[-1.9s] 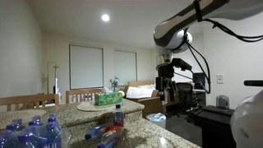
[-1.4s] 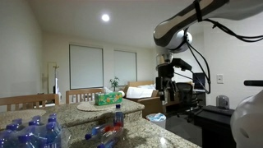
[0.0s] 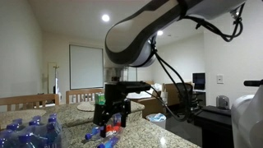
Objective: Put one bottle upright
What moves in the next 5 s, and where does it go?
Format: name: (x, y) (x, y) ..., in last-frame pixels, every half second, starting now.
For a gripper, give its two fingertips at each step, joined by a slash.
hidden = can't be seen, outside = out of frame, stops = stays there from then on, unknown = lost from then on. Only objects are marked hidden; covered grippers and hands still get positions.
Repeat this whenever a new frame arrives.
clear Fiji water bottle with blue cap: (112, 138) (112, 138) (112, 138) (112, 138) (112, 138) (112, 138) (112, 138) (111, 138) (109, 138) (86, 130) (45, 116)
gripper: (124, 127)/(106, 136) (115, 127)/(95, 136) (109, 137)/(85, 143) (112, 146)/(89, 146) (117, 137)/(100, 132) outside/(87, 142) outside/(95, 144) outside/(99, 146) outside outside/(80, 144) (21, 127)/(15, 119)

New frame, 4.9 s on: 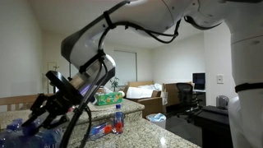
clear Fiji water bottle with blue cap: (50, 118) (31, 110) (25, 110) (37, 120) (99, 137) (123, 134) (127, 135) stops
gripper: (32, 135)/(25, 127) (27, 108)/(22, 100) (47, 87)/(46, 79) (64, 80)/(63, 74) (64, 86)/(63, 79) (58, 103)/(56, 97) (56, 106)/(55, 101) (63, 112)/(58, 103) (98, 112)/(87, 101) (139, 127)/(127, 118) (151, 136)/(138, 127)

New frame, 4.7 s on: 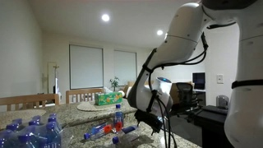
gripper: (151, 134)/(138, 126) (145, 134)/(133, 125) (136, 131)/(124, 121) (140, 143)/(127, 132) (136, 139)/(122, 130) (131, 137)/(117, 129) (137, 144)/(122, 136) outside/(124, 143) (126, 146)/(121, 146) outside (89, 128)/(88, 127)

